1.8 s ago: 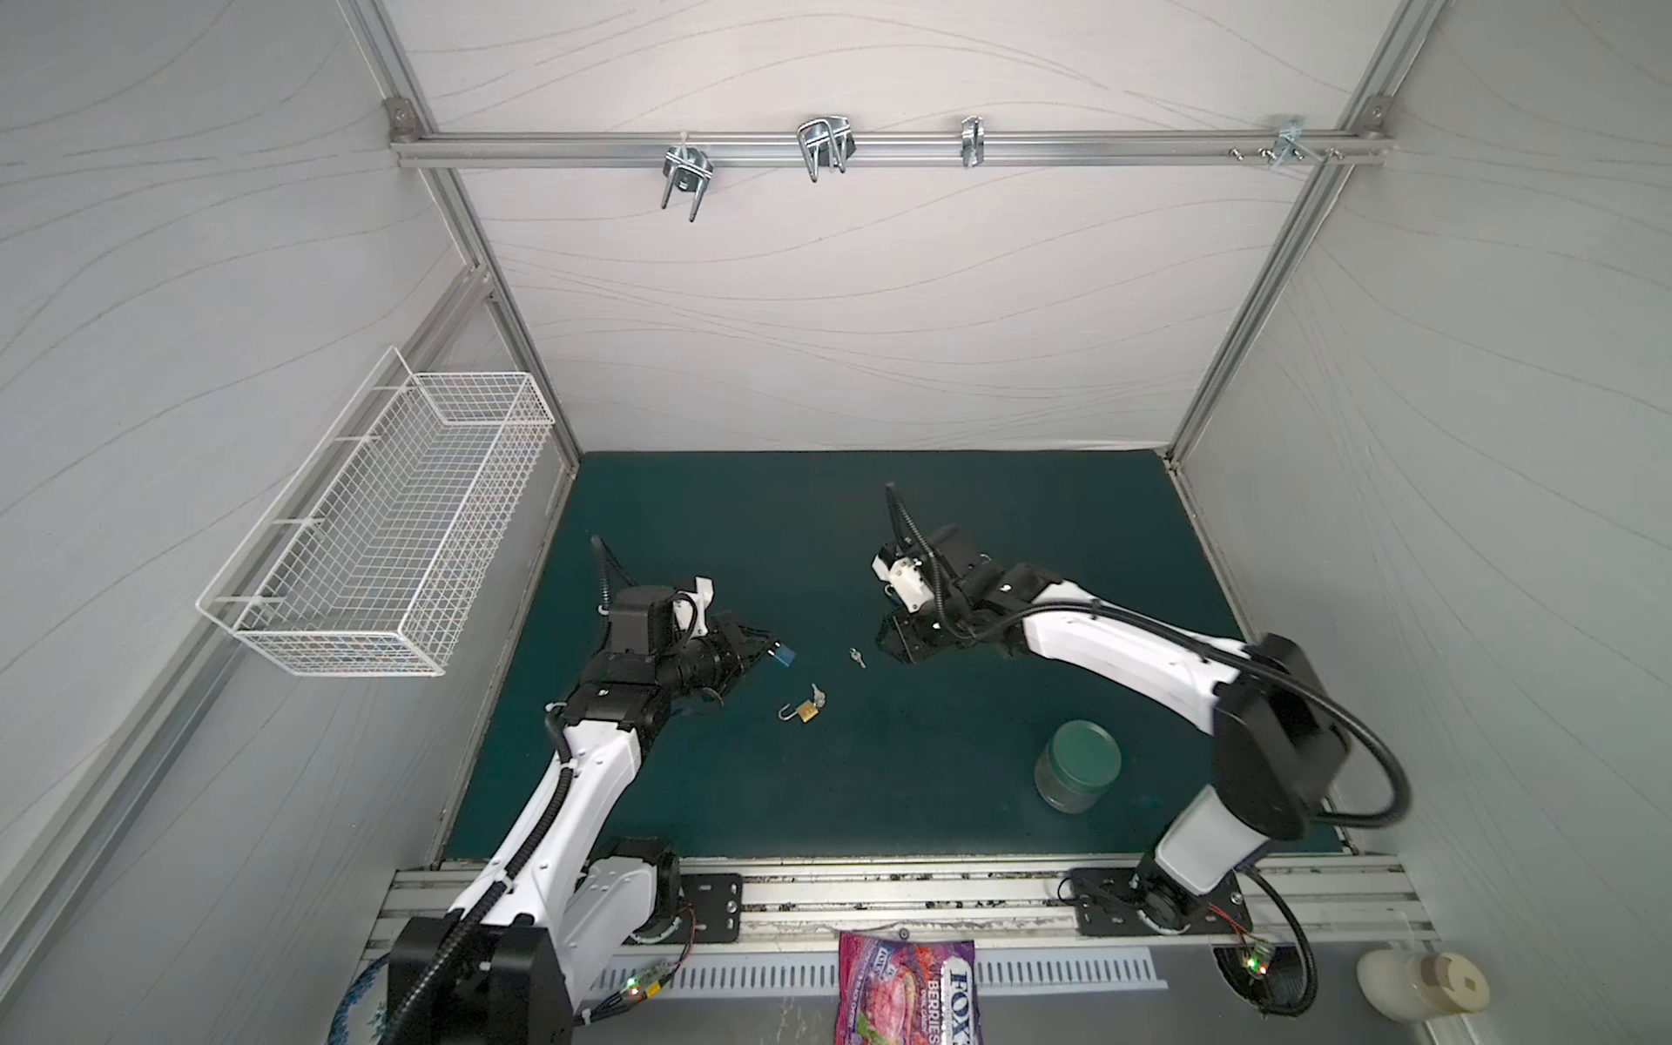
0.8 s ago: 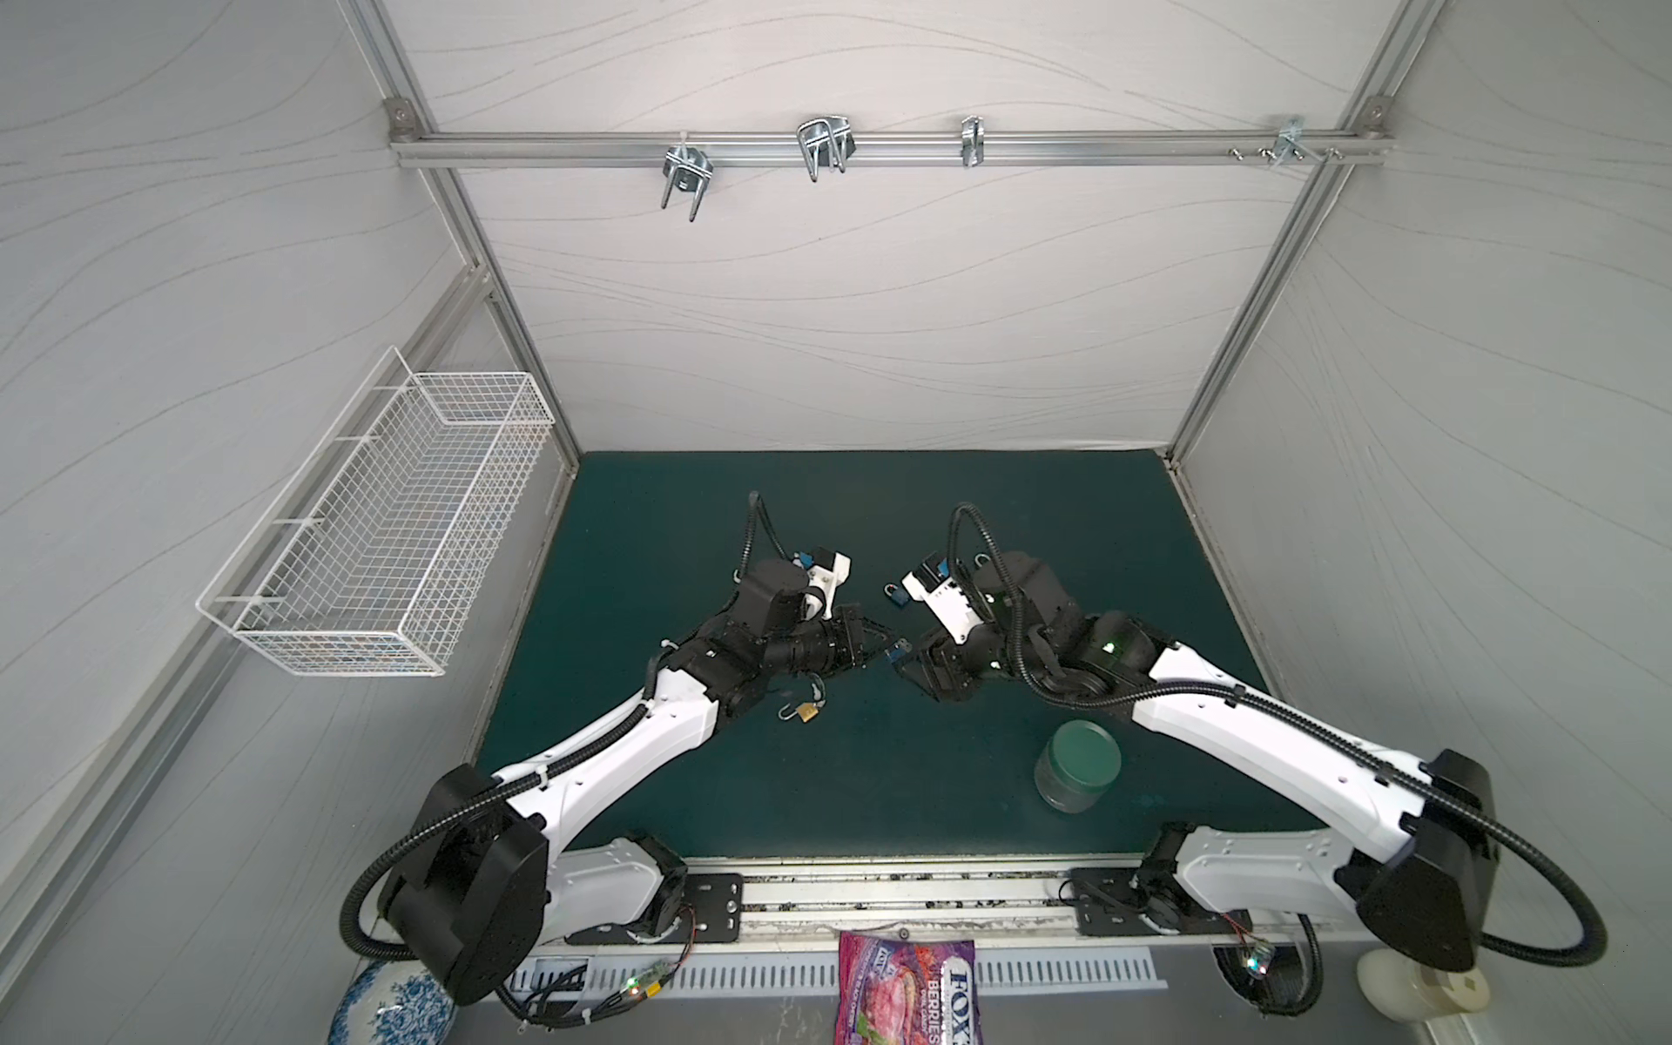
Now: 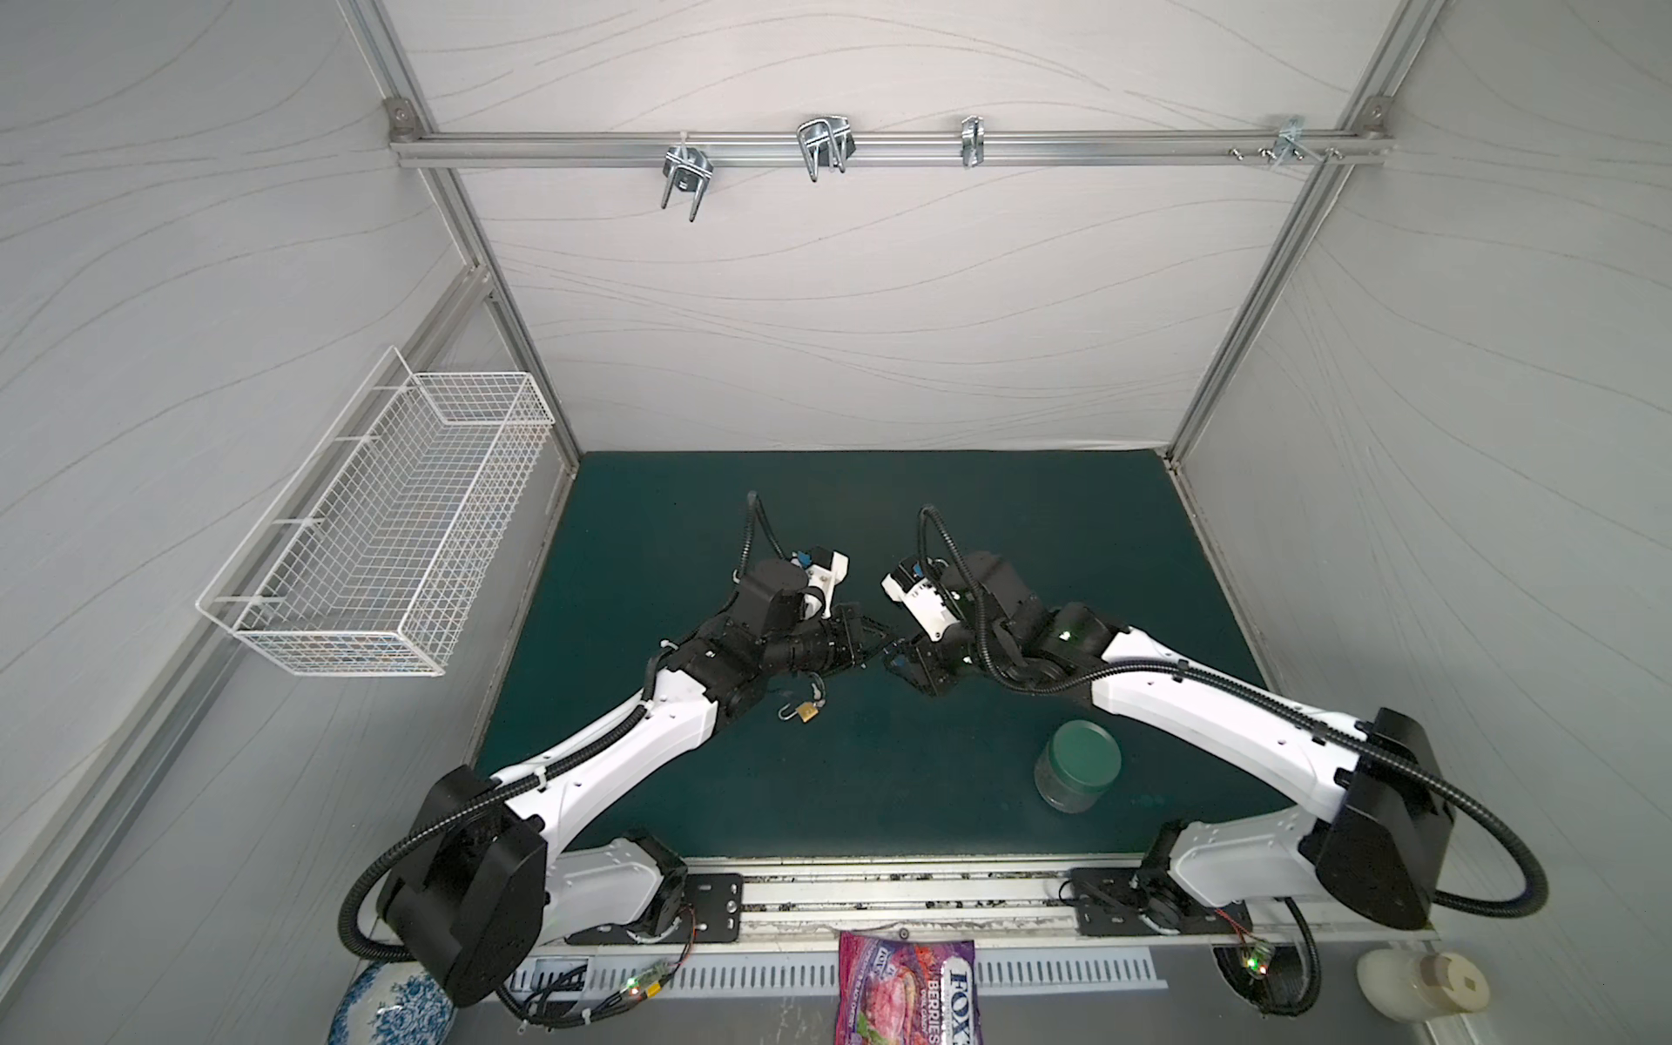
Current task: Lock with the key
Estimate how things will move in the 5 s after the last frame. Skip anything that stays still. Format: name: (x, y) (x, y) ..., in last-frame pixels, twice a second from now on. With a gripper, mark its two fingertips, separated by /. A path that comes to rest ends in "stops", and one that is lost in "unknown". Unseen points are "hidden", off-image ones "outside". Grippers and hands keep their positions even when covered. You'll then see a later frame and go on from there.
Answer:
blue padlock: (894, 645) (891, 645) (894, 645) (862, 624) hidden hidden hidden hidden hidden hidden hidden
left gripper: (888, 635)/(883, 643) (888, 627)/(878, 653) (857, 614)/(846, 645) (789, 651)/(771, 677) (776, 656)/(755, 684) (776, 658)/(755, 686) (776, 665)/(755, 692) (771, 658)/(750, 687) (731, 643)/(716, 681) (713, 634)/(701, 678) (711, 632)/(700, 677)
right gripper: (888, 653)/(896, 664) (888, 653)/(896, 661) (888, 651)/(896, 658) (857, 624)/(865, 632) (846, 614)/(857, 622) (845, 612)/(857, 622) (839, 614)/(859, 626) (818, 664)/(841, 677) (808, 692)/(826, 706) (803, 707)/(820, 723) (802, 709)/(819, 722)

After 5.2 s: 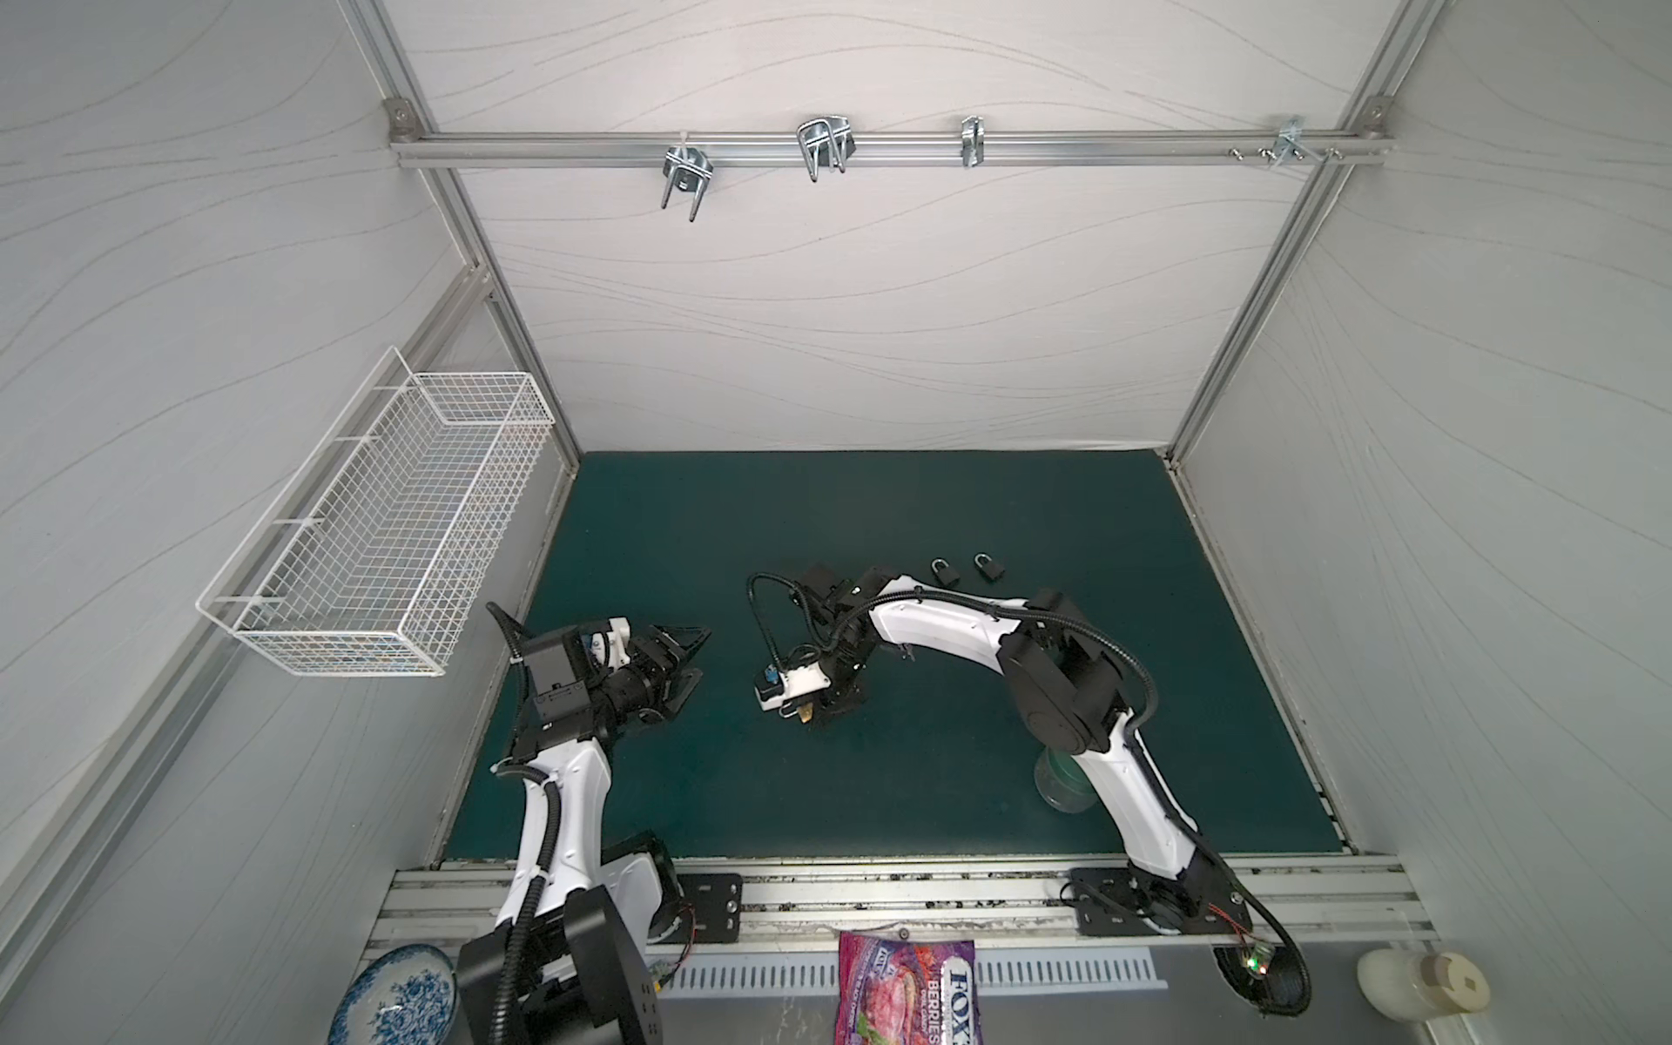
brass padlock: (802, 711) (802, 711) (819, 715) (874, 681) (924, 658) (930, 652) (933, 650) (932, 647) (924, 641) stops
left gripper: (711, 632)/(700, 677) (711, 632)/(700, 677) (711, 628)/(702, 672) (787, 605)/(777, 640) (883, 592)/(873, 613) (924, 619)/(917, 628) (929, 624)/(924, 632) (927, 624)/(921, 632) (921, 620)/(916, 630) stops
right gripper: (802, 708)/(818, 718) (802, 708)/(813, 718) (819, 712)/(829, 721) (874, 683)/(881, 693) (924, 661)/(927, 671) (930, 657)/(932, 667) (933, 652)/(935, 663) (932, 649)/(934, 660) (928, 639)/(924, 652) stops

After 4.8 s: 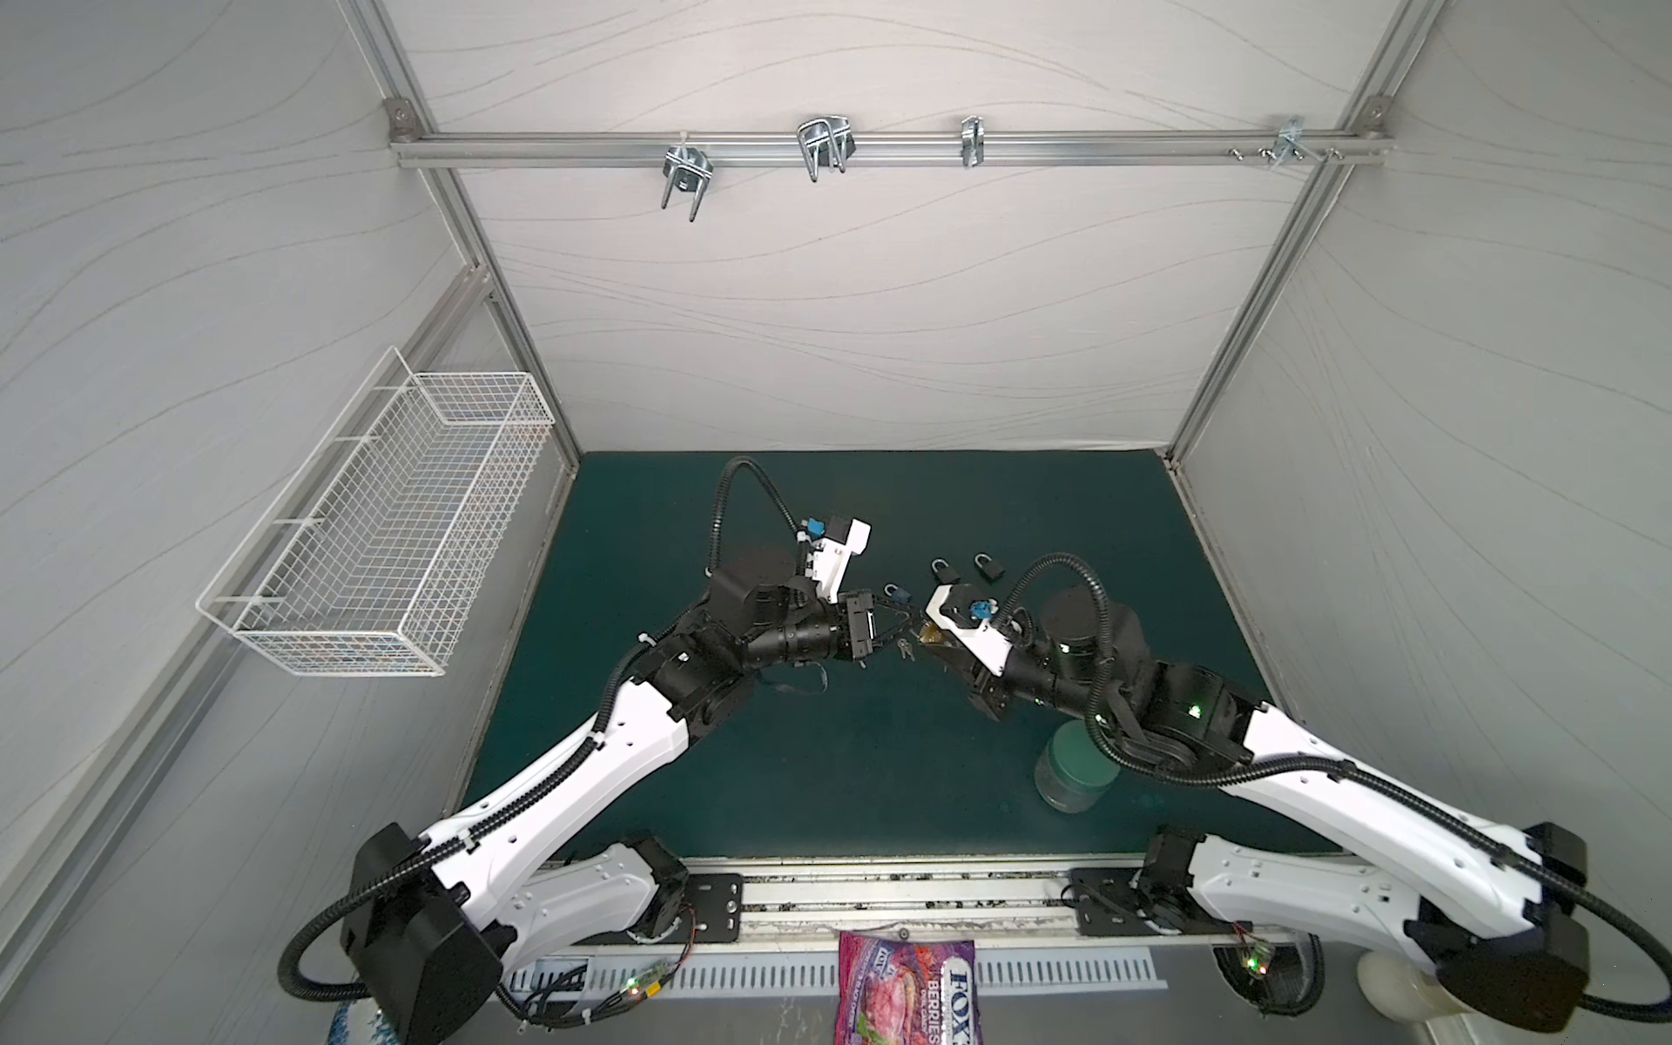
brass padlock: (922, 632) (927, 629) (932, 624) (938, 614) (914, 624) (886, 603) (886, 593) (889, 582) stops
silver keys on ring: hidden hidden hidden hidden (933, 648) (904, 632) (912, 622) (915, 609) stops
left gripper: (917, 614)/(912, 627) (922, 609)/(916, 625) (928, 605)/(923, 620) (935, 601)/(930, 611) (912, 609)/(907, 617) (880, 588)/(875, 596) (880, 572)/(875, 580) (882, 559)/(877, 567) stops
right gripper: (927, 630)/(922, 643) (932, 626)/(927, 640) (937, 621)/(932, 634) (943, 611)/(938, 624) (922, 622)/(904, 645) (935, 653)/(943, 666) (943, 593)/(940, 627) (928, 597)/(922, 625) (919, 600)/(911, 624) stops

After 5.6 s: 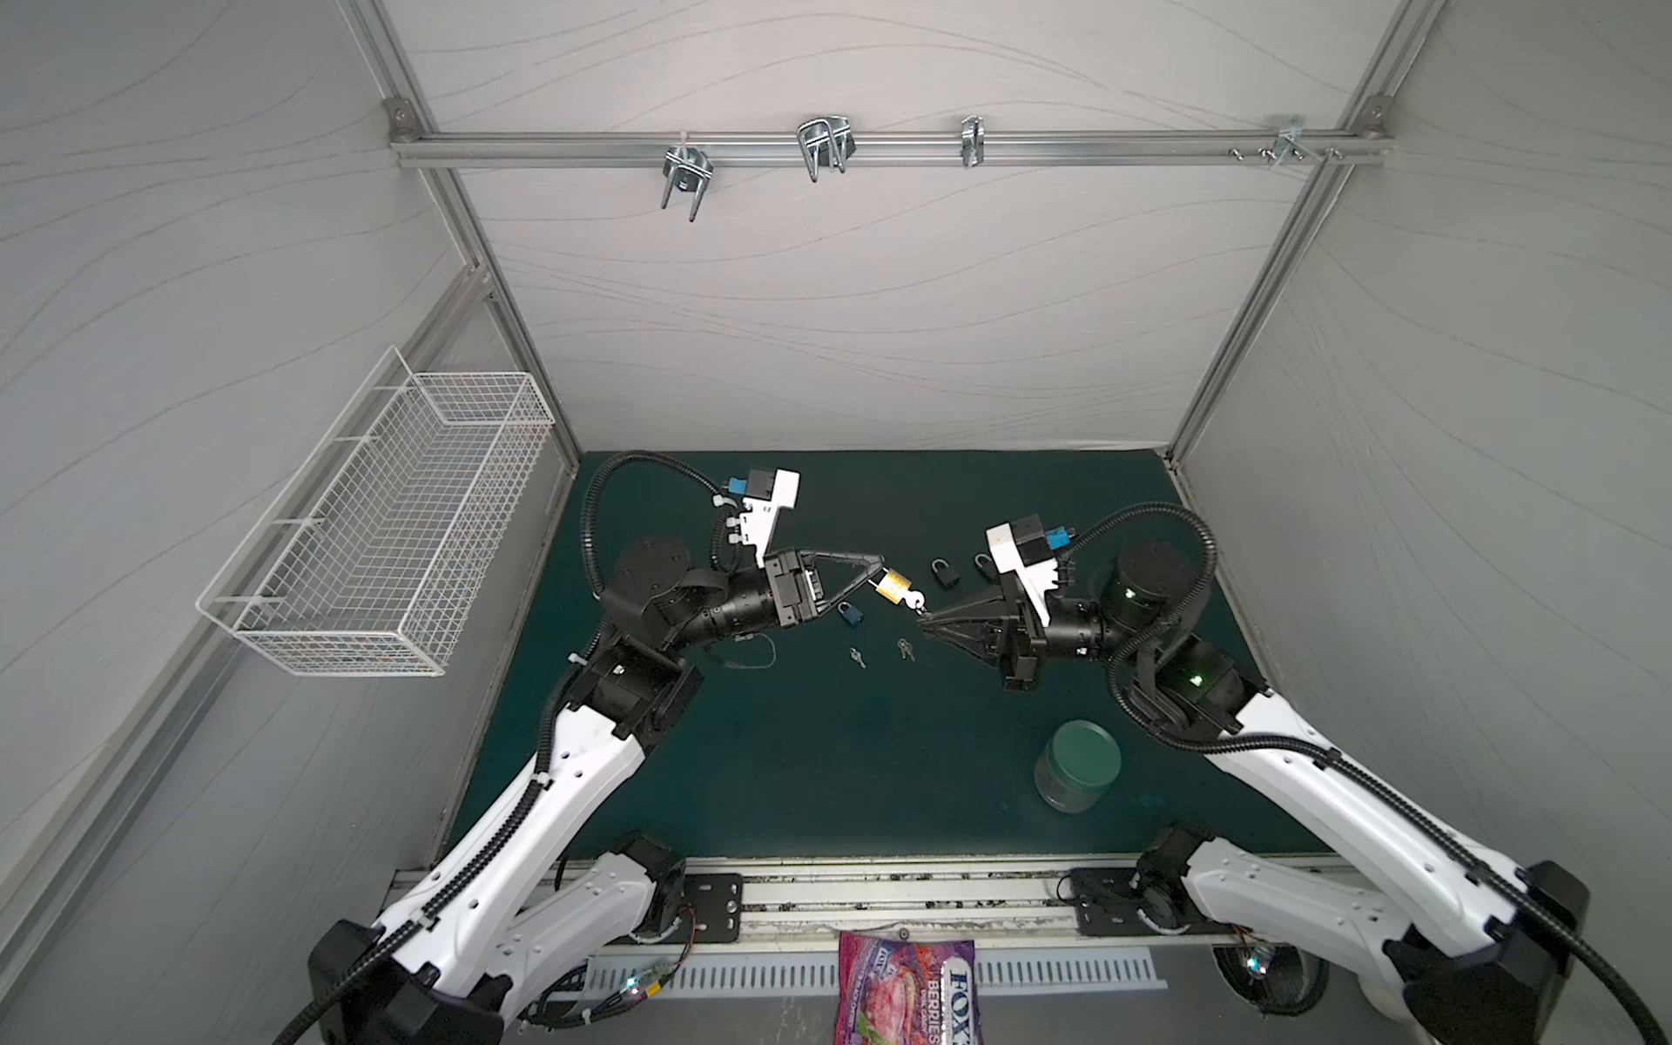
brass padlock: (888, 583) (888, 593) (878, 588) (839, 605) (774, 630) (743, 680) (727, 684) (730, 684) (733, 684) stops
silver keys on ring: (914, 609) (920, 611) (964, 609) (944, 633) (880, 688) (844, 705) hidden hidden (812, 677) stops
left gripper: (880, 559)/(875, 567) (880, 572)/(875, 580) (870, 567)/(865, 575) (832, 587)/(826, 595) (766, 618)/(761, 625) (733, 669)/(728, 677) (717, 677)/(714, 685) (719, 679)/(717, 687) (722, 679)/(720, 687) stops
right gripper: (920, 611)/(917, 622) (930, 606)/(930, 614) (961, 598)/(961, 609) (941, 630)/(942, 641) (878, 680)/(883, 688) (839, 697)/(845, 705) (813, 692)/(819, 700) (796, 682)/(801, 689) (802, 673)/(809, 678) (802, 666)/(815, 675) (813, 651)/(835, 669)

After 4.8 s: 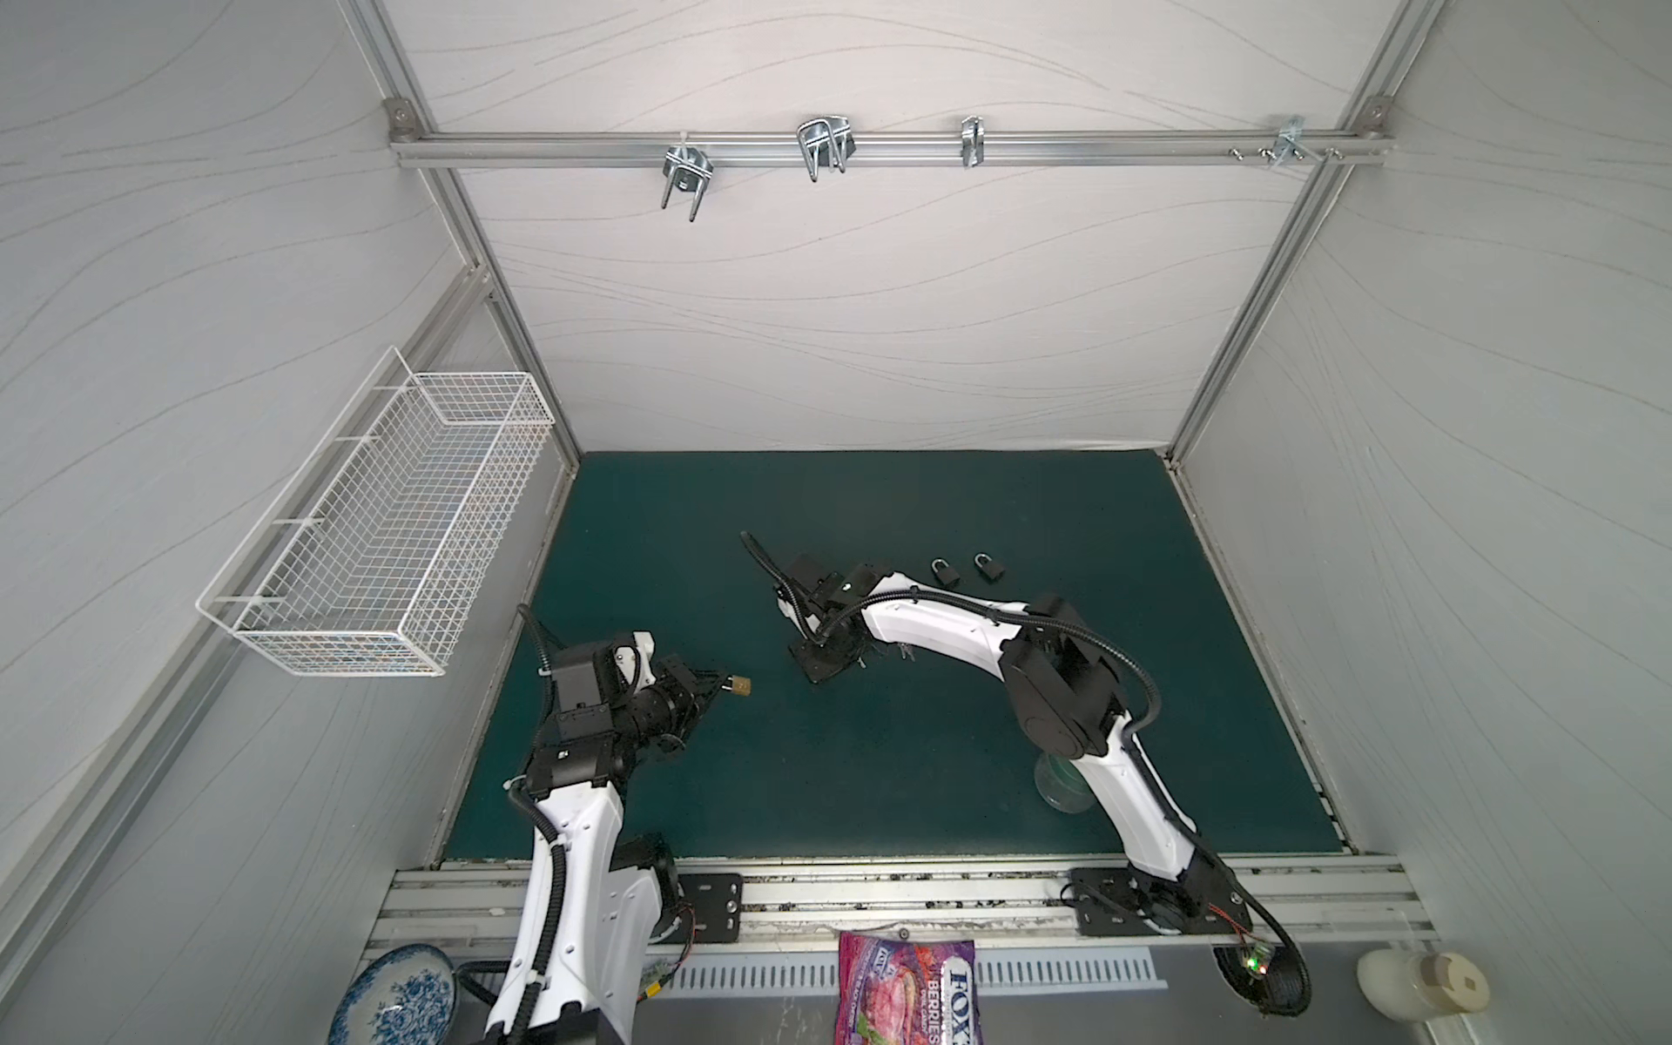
brass padlock: (734, 684) (752, 671) (844, 656) (860, 651) (857, 651) (857, 651) (854, 648) (909, 645) (865, 645) (824, 622) (809, 624)
left gripper: (724, 679)/(721, 687) (742, 664)/(739, 671) (836, 643)/(831, 651) (852, 637)/(846, 645) (849, 637)/(844, 645) (849, 635)/(844, 648) (846, 630)/(839, 661) (833, 640)/(823, 682) (773, 648)/(768, 684) (734, 636)/(728, 670) (731, 632)/(724, 666)
right gripper: (799, 664)/(818, 677) (828, 637)/(854, 661) (852, 695)/(883, 716) (860, 669)/(883, 690) (849, 653)/(867, 671) (852, 651)/(862, 661) (852, 648)/(860, 658) (904, 645)/(912, 656) (862, 645)/(870, 653) (821, 622)/(830, 630) (804, 624)/(815, 632)

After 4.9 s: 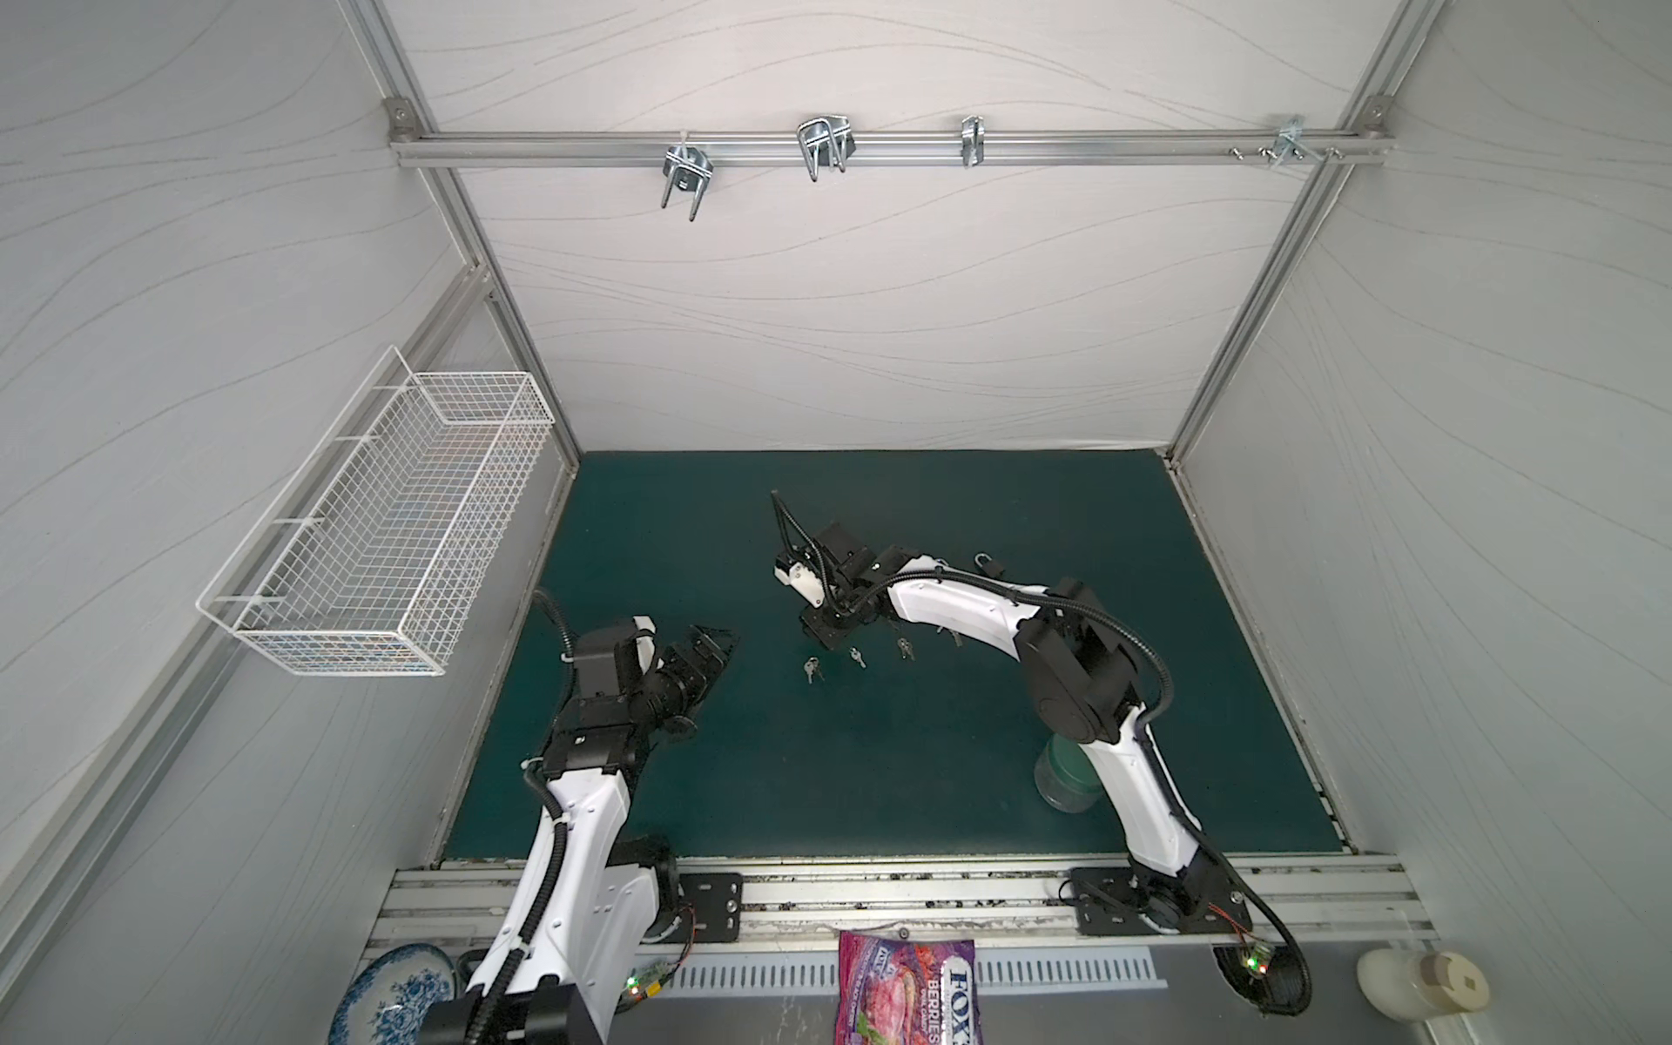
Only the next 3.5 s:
left gripper: (731, 632)/(724, 666) (731, 632)/(724, 666) (731, 632)/(723, 665) (731, 632)/(722, 664) (734, 611)/(730, 647) (745, 583)/(755, 622) (711, 594)/(727, 629) (713, 611)/(722, 647)
right gripper: (805, 624)/(815, 632) (802, 622)/(812, 630) (800, 621)/(815, 633) (798, 620)/(817, 636) (866, 598)/(883, 622) (1019, 559)/(1022, 596) (1075, 568)/(1071, 605) (1065, 591)/(1065, 628)

